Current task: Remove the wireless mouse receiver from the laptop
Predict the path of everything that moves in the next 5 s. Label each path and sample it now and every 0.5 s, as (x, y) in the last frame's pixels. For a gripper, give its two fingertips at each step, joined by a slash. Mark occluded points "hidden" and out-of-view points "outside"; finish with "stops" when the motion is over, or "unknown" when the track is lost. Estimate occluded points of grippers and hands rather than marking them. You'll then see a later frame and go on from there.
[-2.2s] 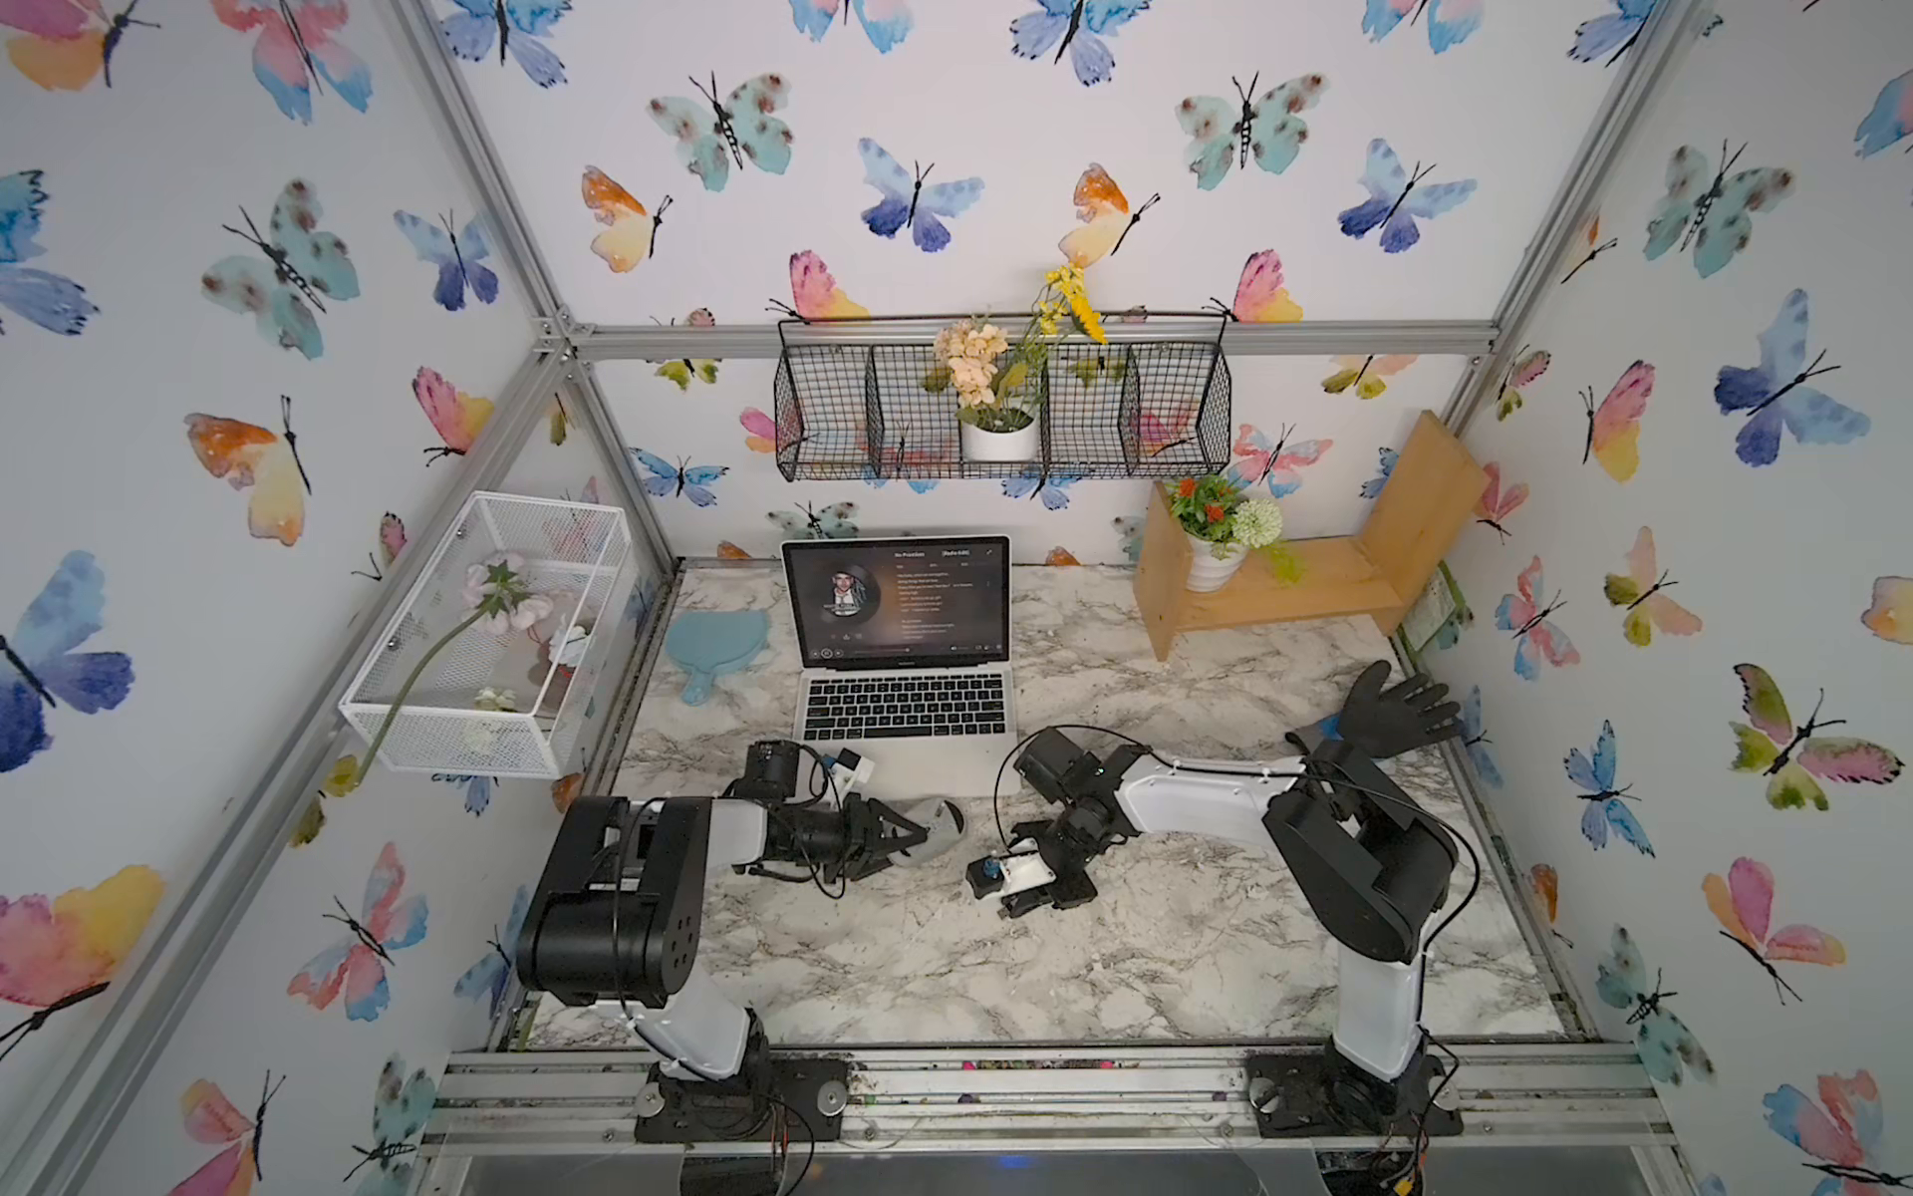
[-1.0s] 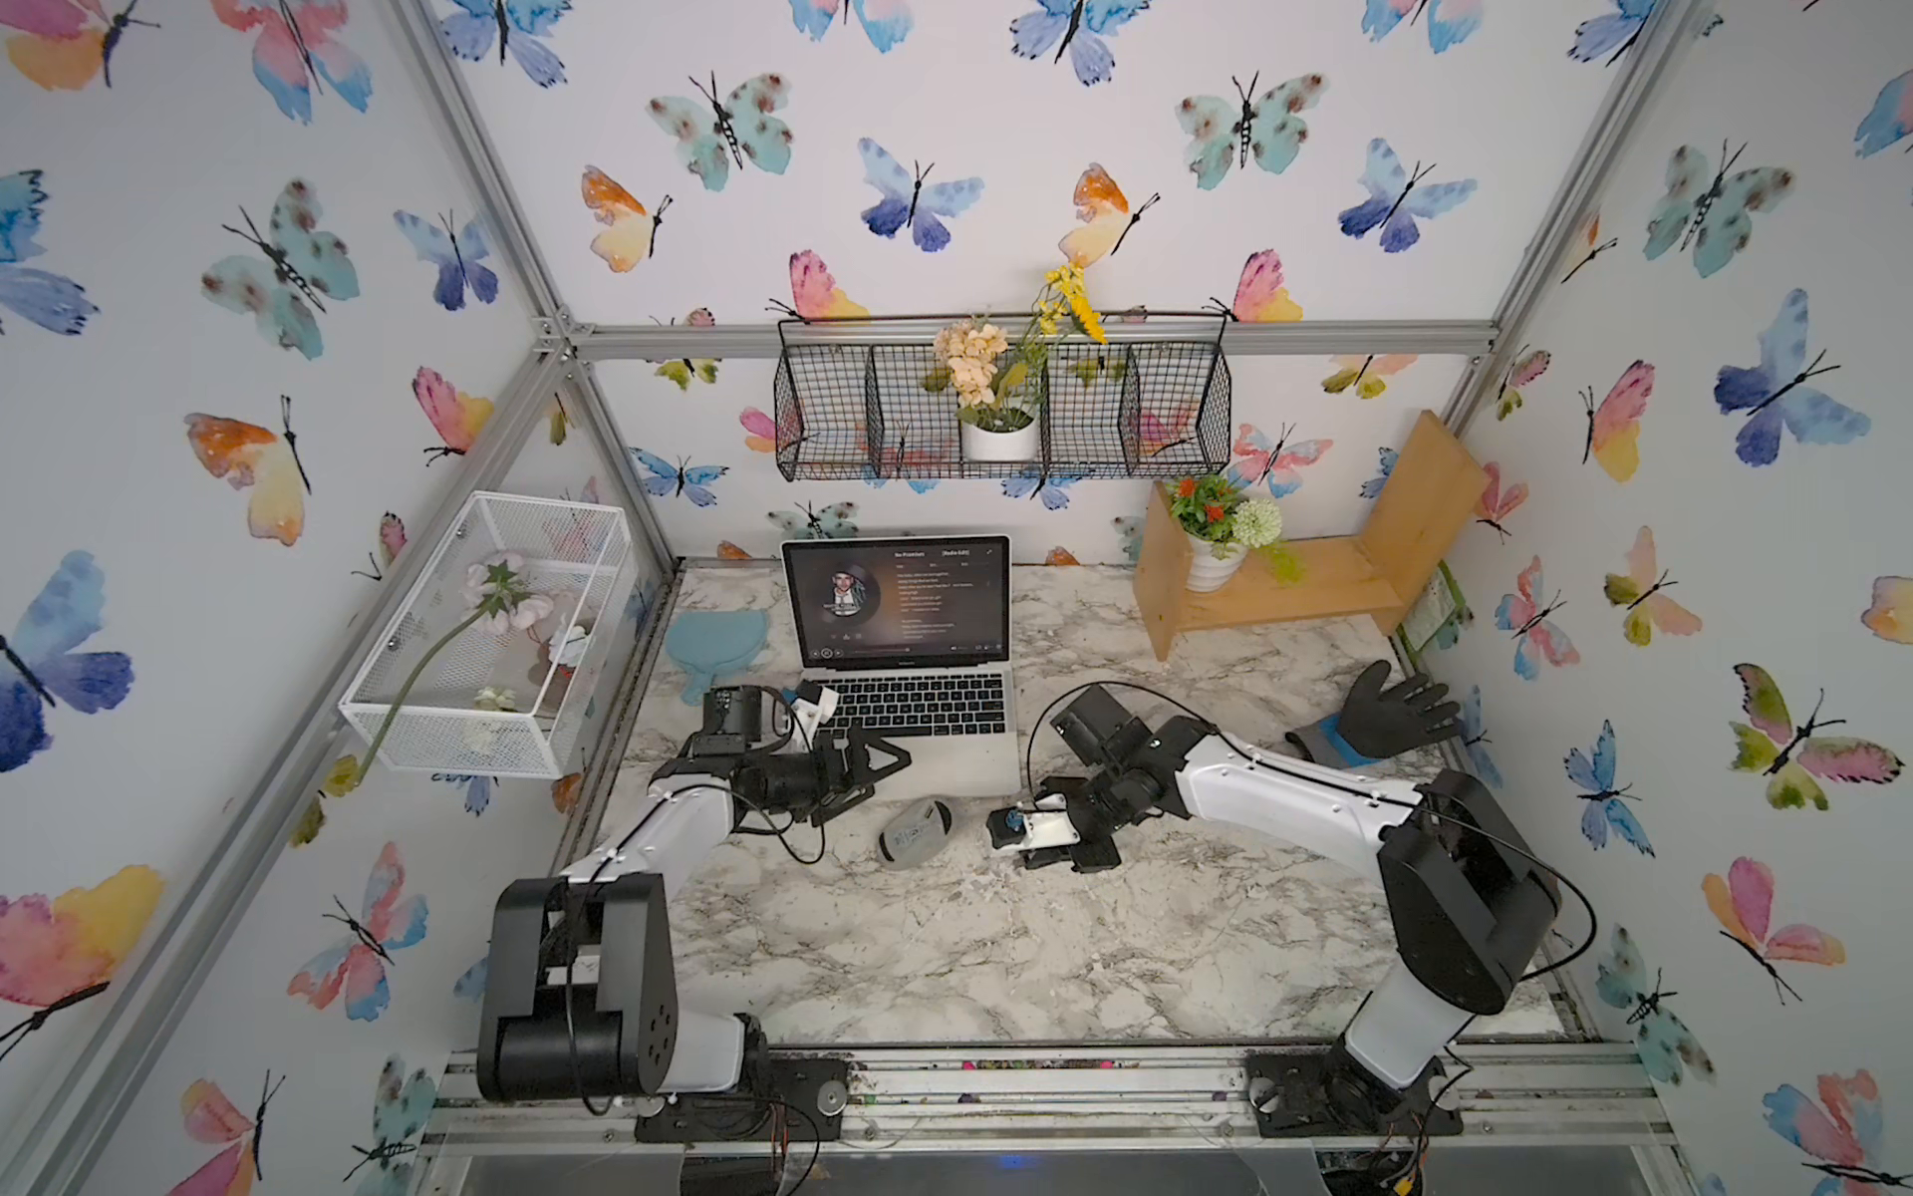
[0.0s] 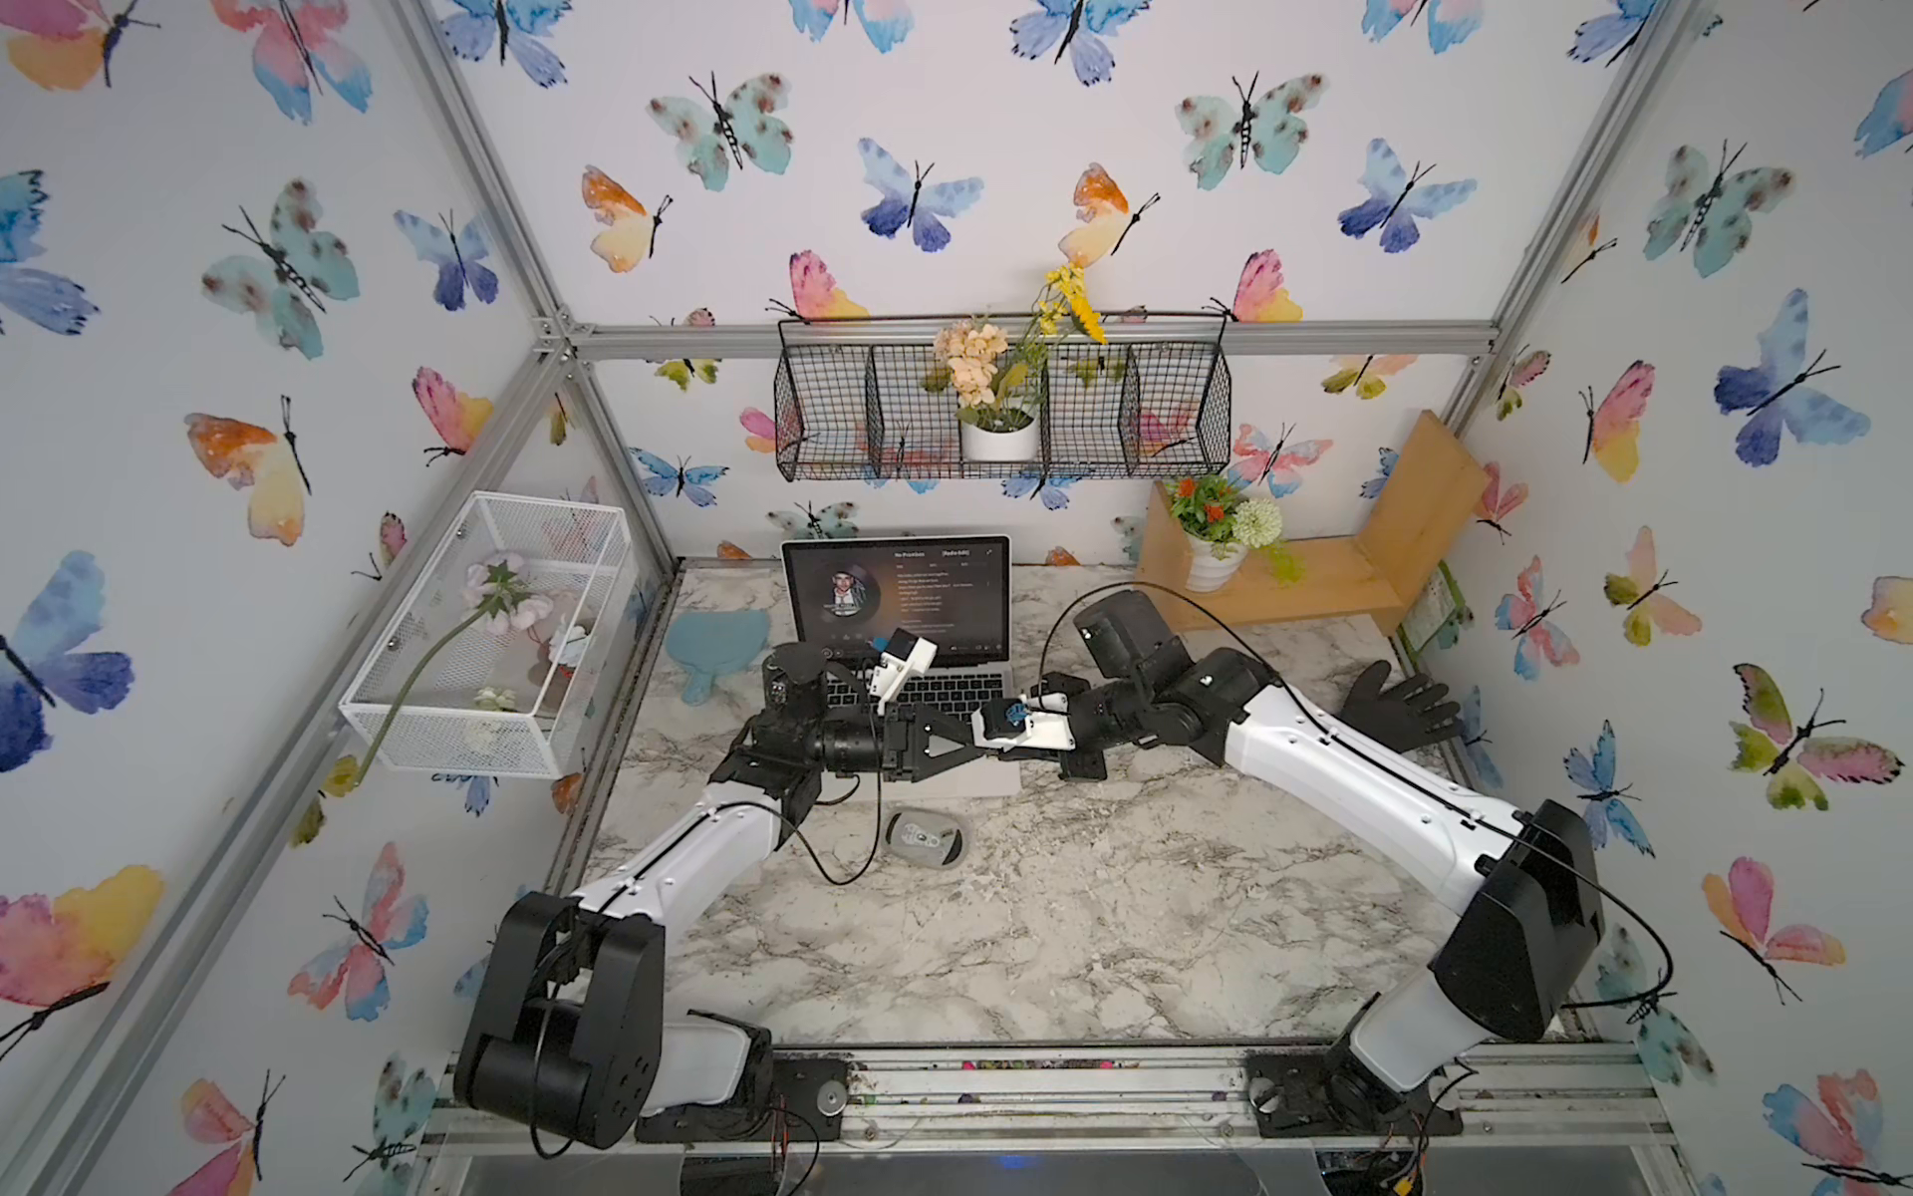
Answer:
robot's left gripper: (983, 747)/(988, 740) (989, 743)/(993, 735) (994, 747)/(999, 739) (968, 751)/(976, 740) (949, 762)/(961, 750) (928, 756)/(940, 742) stops
robot's right gripper: (1003, 755)/(1002, 744) (1010, 744)/(1009, 732) (1007, 735)/(1006, 727) (1034, 722)/(1038, 703) (1078, 744)/(1090, 719) (1093, 765)/(1088, 736) (1084, 797)/(1075, 767) (1077, 794)/(1072, 771) (1074, 791)/(1071, 778) stops

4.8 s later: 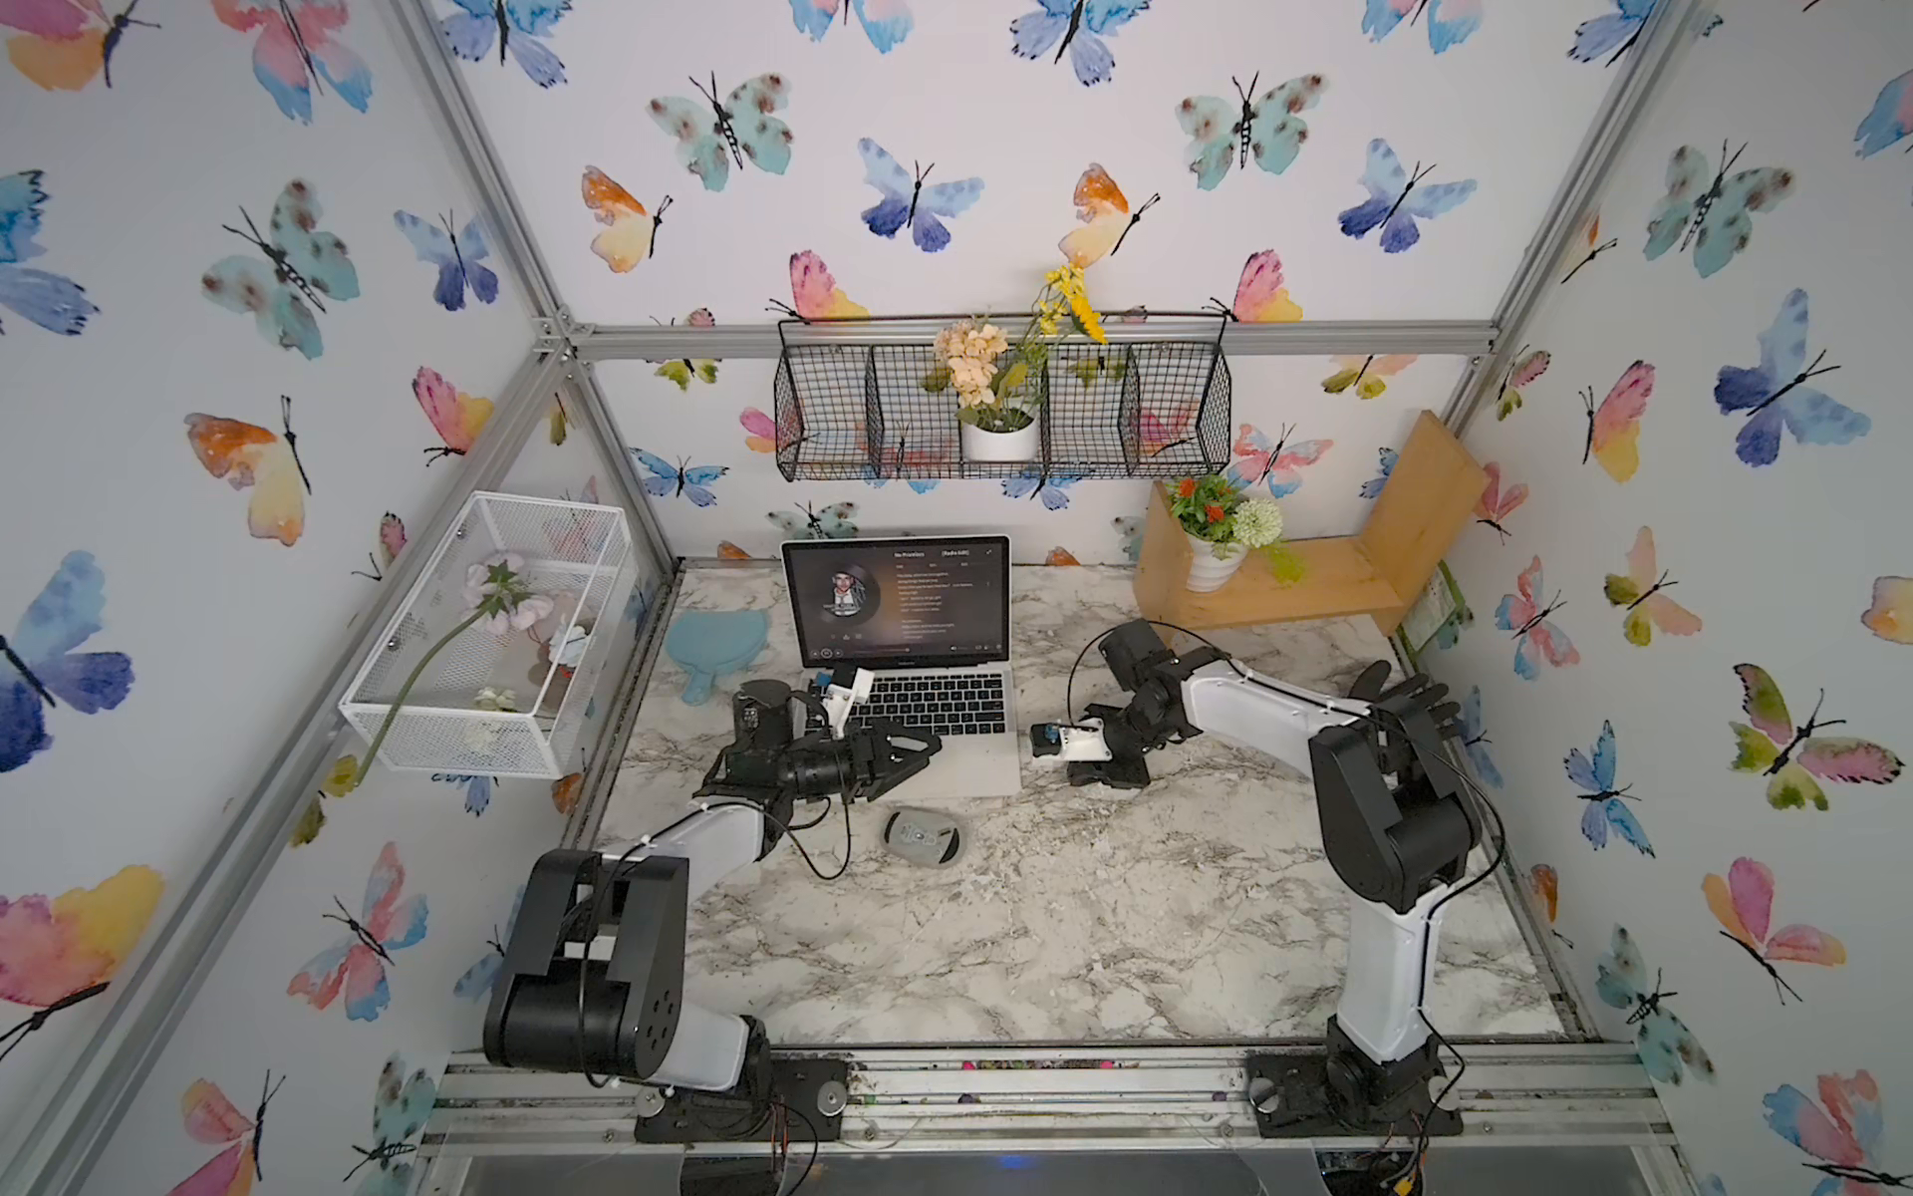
small black USB receiver: (1070, 774) (1045, 749) (1027, 747) (1020, 746) (1016, 745) (1016, 745) (1016, 745) (1018, 745) (1011, 723) stops
robot's left gripper: (927, 758)/(938, 742) (975, 774)/(985, 760) (999, 763)/(1006, 751) (1009, 751)/(1015, 742) (1012, 746)/(1015, 739) (1012, 748)/(1014, 745) (1013, 750)/(1013, 749) (1013, 751)/(1013, 750) (1001, 726)/(1001, 726) stops
robot's right gripper: (1075, 784)/(1072, 773) (1055, 760)/(1053, 748) (1034, 751)/(1031, 738) (1027, 750)/(1024, 737) (1023, 749)/(1021, 737) (1020, 750)/(1017, 739) (1020, 751)/(1017, 739) (1019, 758)/(1013, 726) (1077, 617)/(1113, 576) (1018, 727)/(1025, 718) (1028, 711)/(1030, 699)

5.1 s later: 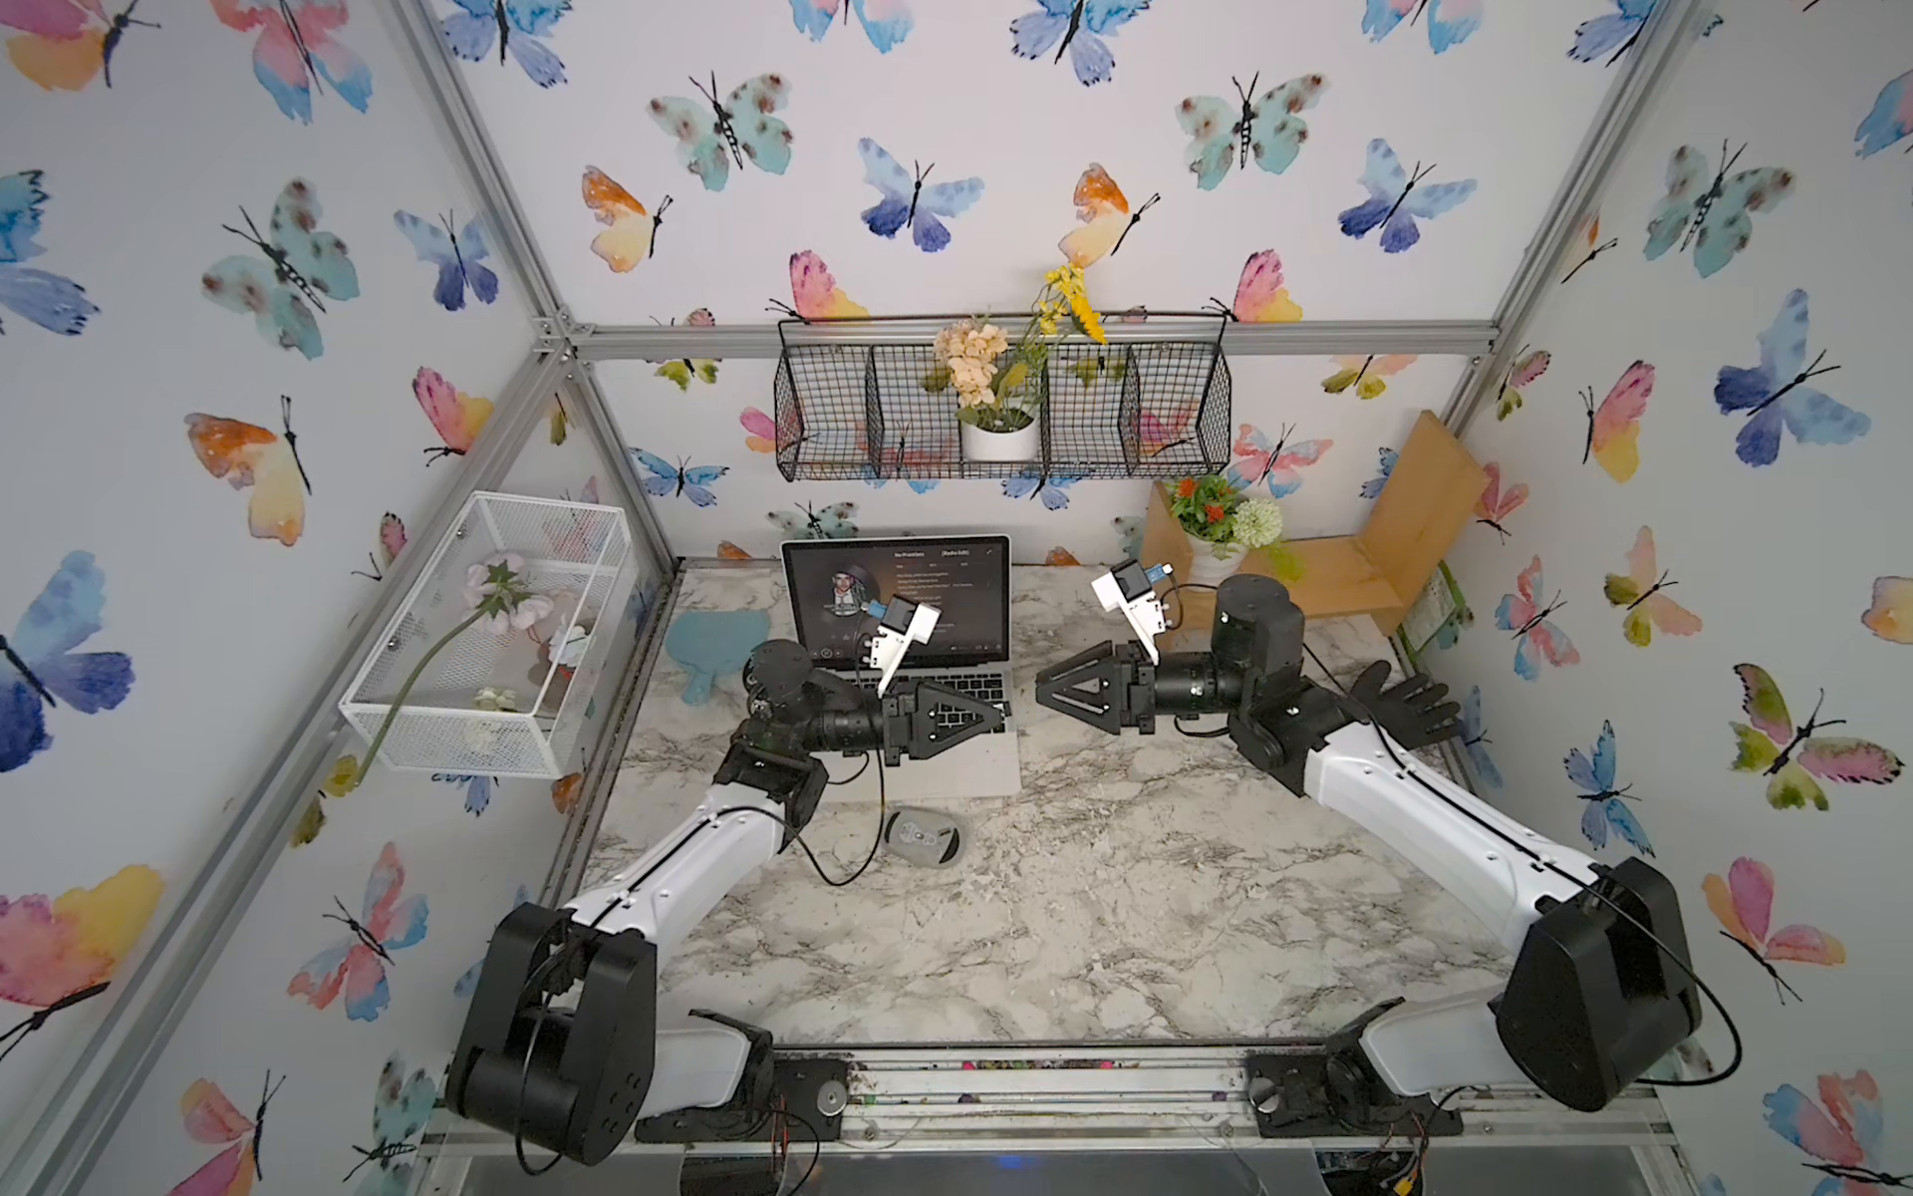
small black USB receiver: (1007, 709) (1004, 712) (1004, 712) (1004, 712) (1007, 703) (982, 741) (958, 813) (951, 822) hidden hidden hidden
robot's left gripper: (998, 712)/(998, 713) (1000, 715)/(1000, 716) (1000, 715)/(1000, 716) (1000, 714)/(1000, 715) (986, 695)/(989, 710) (855, 749)/(887, 728) (869, 833)/(902, 804) (881, 841)/(908, 817) (899, 835)/(914, 823) (906, 838)/(937, 822) (894, 816)/(939, 807)
robot's right gripper: (1037, 696)/(1038, 683) (1006, 716)/(1004, 704) (1006, 718)/(1005, 710) (1005, 713)/(1005, 710) (1005, 704)/(1005, 702) (1004, 719)/(1005, 714) (965, 844)/(965, 838) (947, 822)/(947, 817) (947, 818)/(946, 812) (999, 752)/(1000, 746) (1031, 738)/(1031, 732)

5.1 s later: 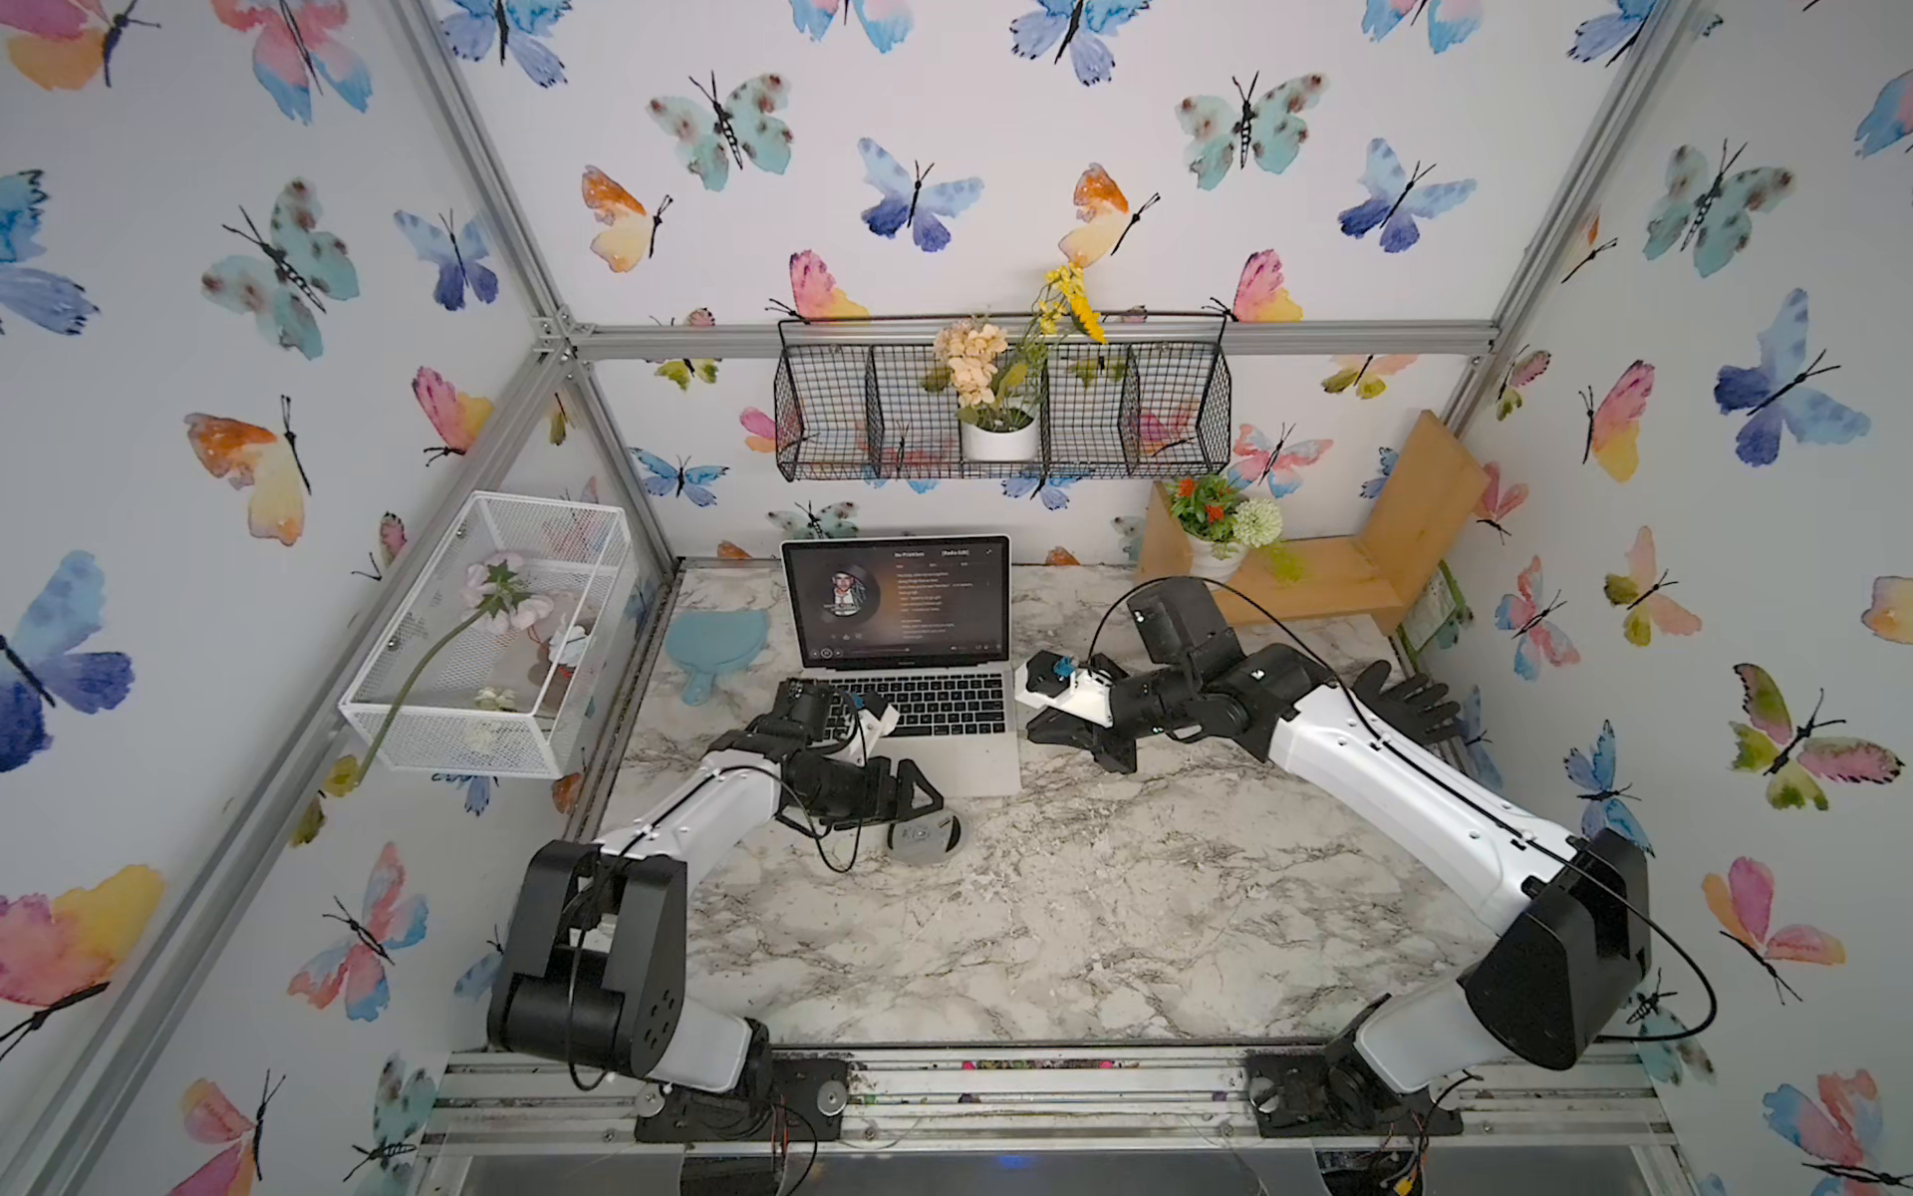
robot's left gripper: (899, 811)/(940, 803) (904, 791)/(947, 795) (884, 817)/(922, 801) (890, 826)/(921, 804) (906, 832)/(927, 814) (915, 842)/(932, 826) (925, 845)/(940, 830) (915, 825)/(935, 807) (902, 841)/(926, 820) (907, 835)/(923, 821) (926, 766)/(942, 754)
robot's right gripper: (1033, 735)/(1033, 729) (1039, 735)/(1039, 728) (1001, 767)/(1001, 762) (942, 829)/(943, 826) (935, 837)/(937, 835) (948, 853)/(950, 850) (949, 852)/(950, 849) (954, 855)/(955, 852) (944, 839)/(944, 836) (957, 834)/(958, 832) (972, 825)/(973, 823)

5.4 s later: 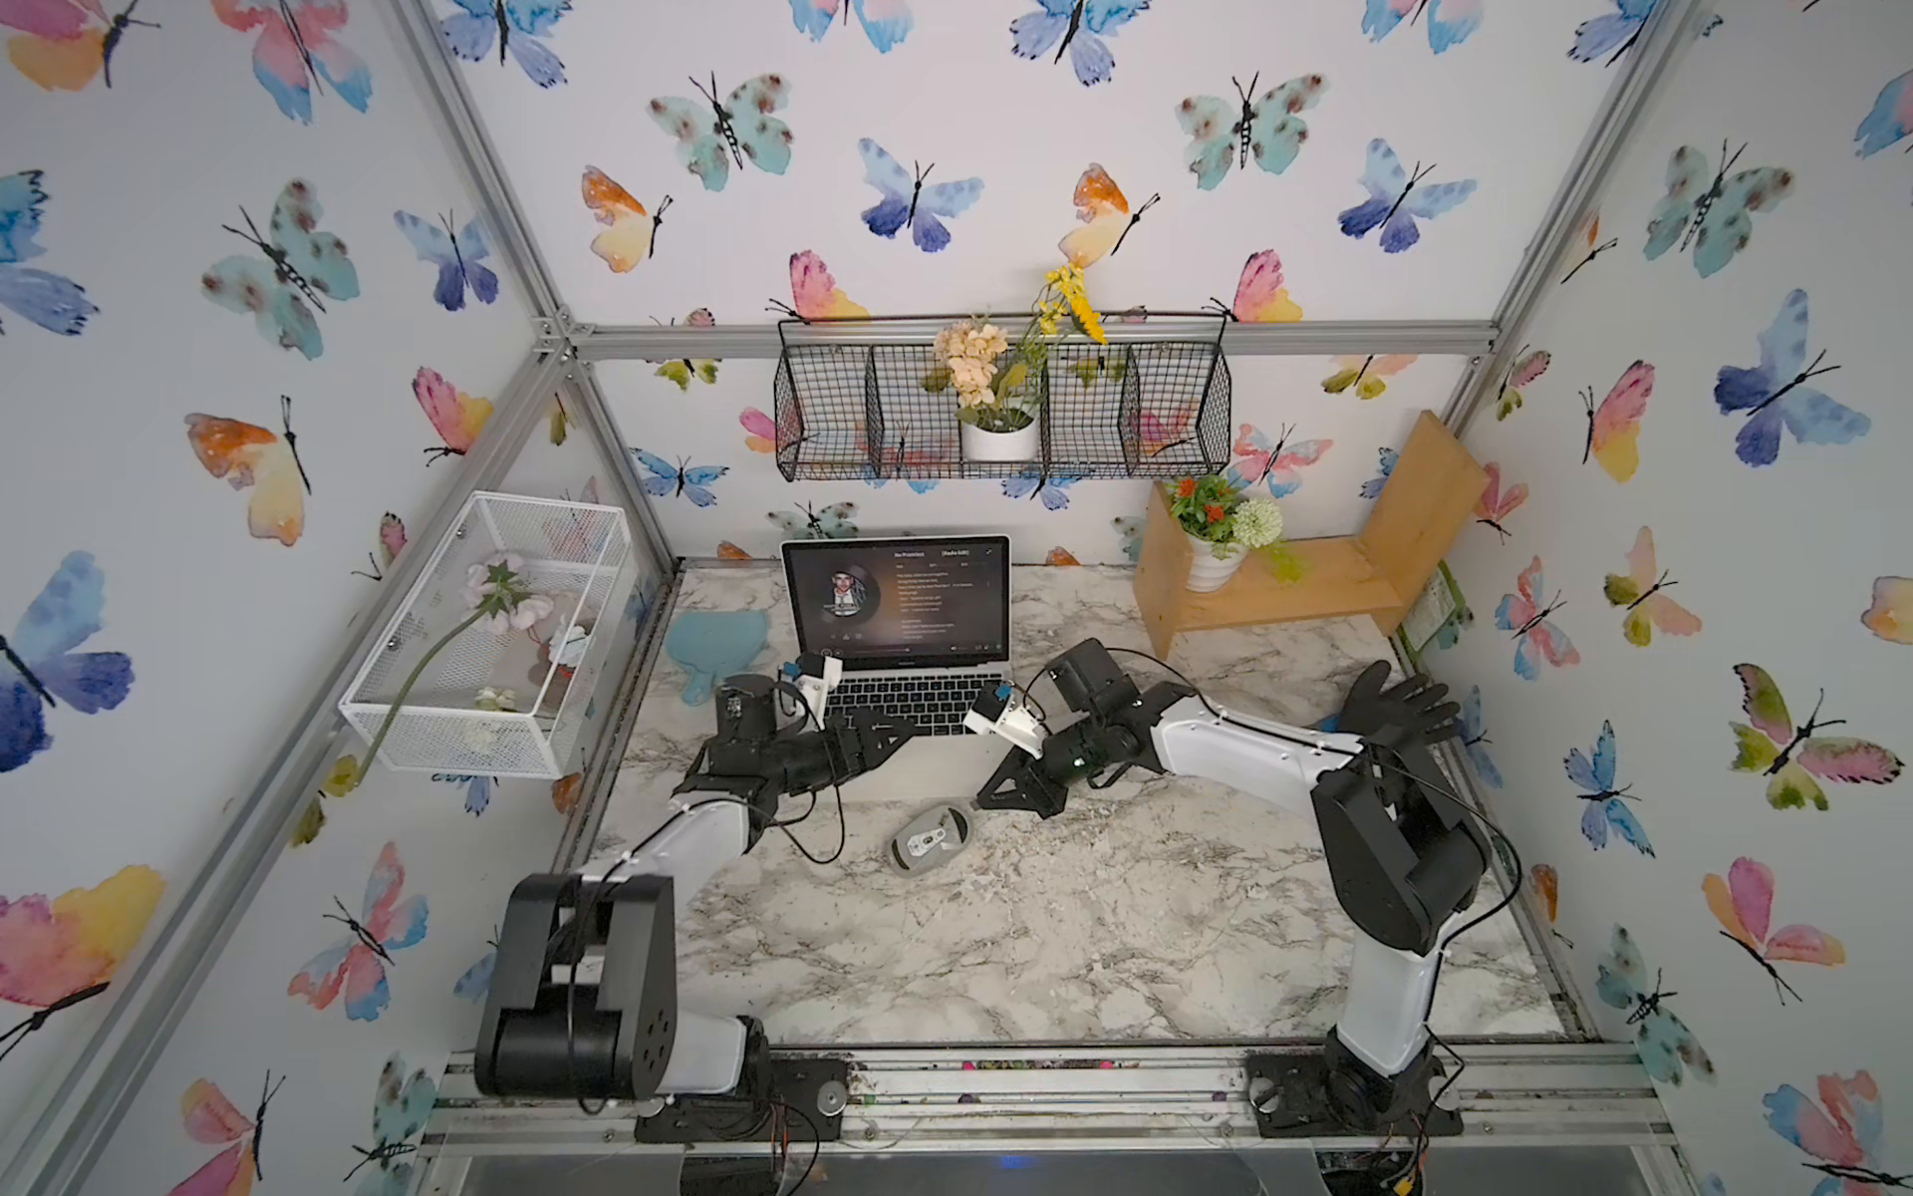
grey wireless mouse: (930, 840) (933, 837) (933, 837) (936, 837) (936, 841) (934, 841) (934, 836) (937, 833) (939, 830) (945, 813) (971, 773)
robot's left gripper: (889, 743)/(913, 729) (838, 847)/(864, 807) (853, 846)/(871, 814) (879, 868)/(895, 836) (900, 868)/(917, 842) (908, 826)/(923, 806) (906, 840)/(924, 820) (916, 850)/(933, 834) (921, 847)/(933, 837) (924, 823)/(935, 814) (955, 771)/(966, 767)
robot's right gripper: (982, 802)/(983, 799) (962, 810)/(962, 807) (953, 830)/(953, 828) (957, 835)/(958, 834) (958, 828)/(959, 826) (965, 837)/(965, 835) (964, 830)/(965, 829) (963, 828)/(964, 827) (963, 818)/(964, 817) (1008, 756)/(1009, 753) (1047, 739)/(1047, 733)

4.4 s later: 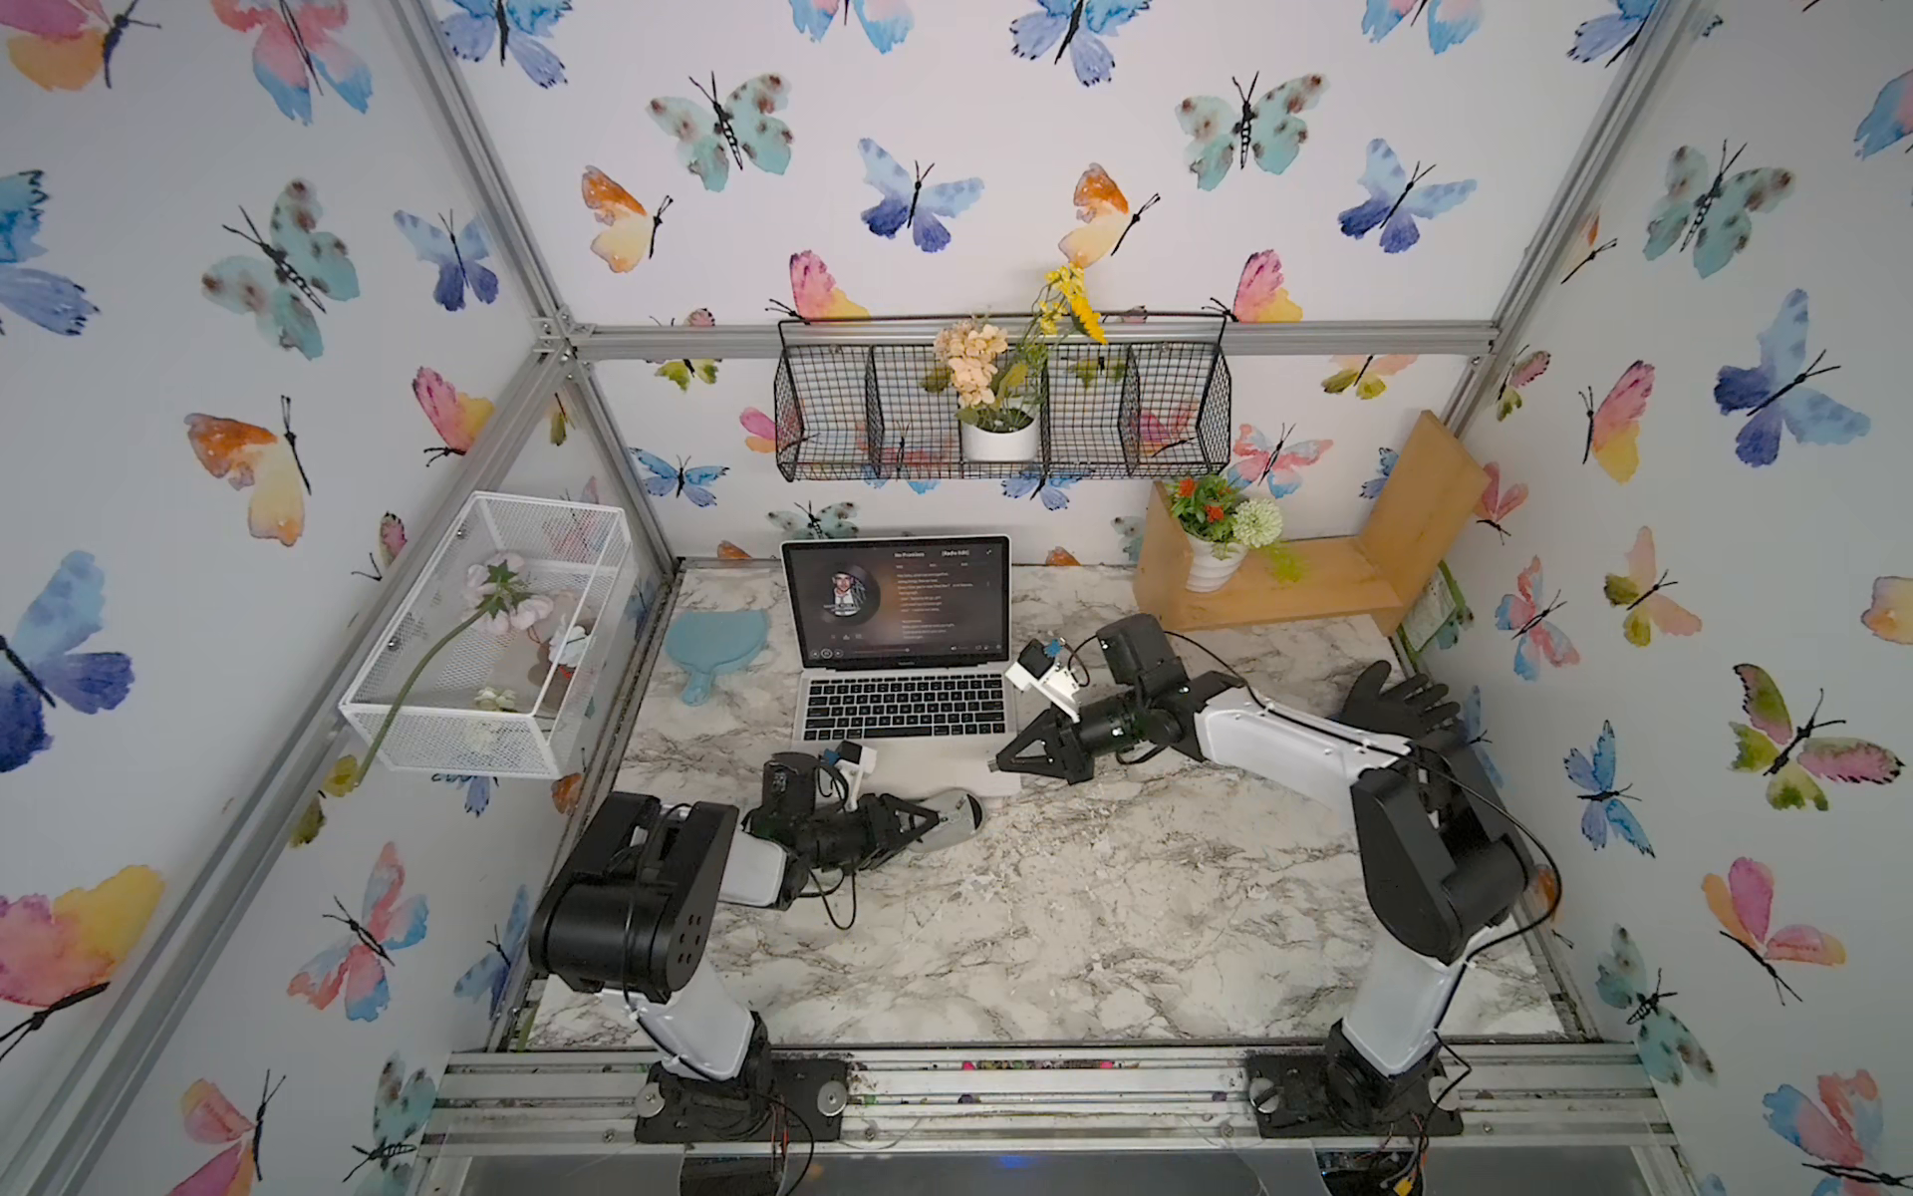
grey wireless mouse: (942, 819) (968, 768) (992, 802) (1004, 823) stops
robot's left gripper: (924, 828)/(935, 818) (947, 768)/(958, 763) (987, 809)/(994, 804) stops
robot's right gripper: (1000, 764)/(1001, 762) (1047, 733)/(1048, 727) (1019, 770)/(1017, 763) (1035, 804)/(1032, 798) stops

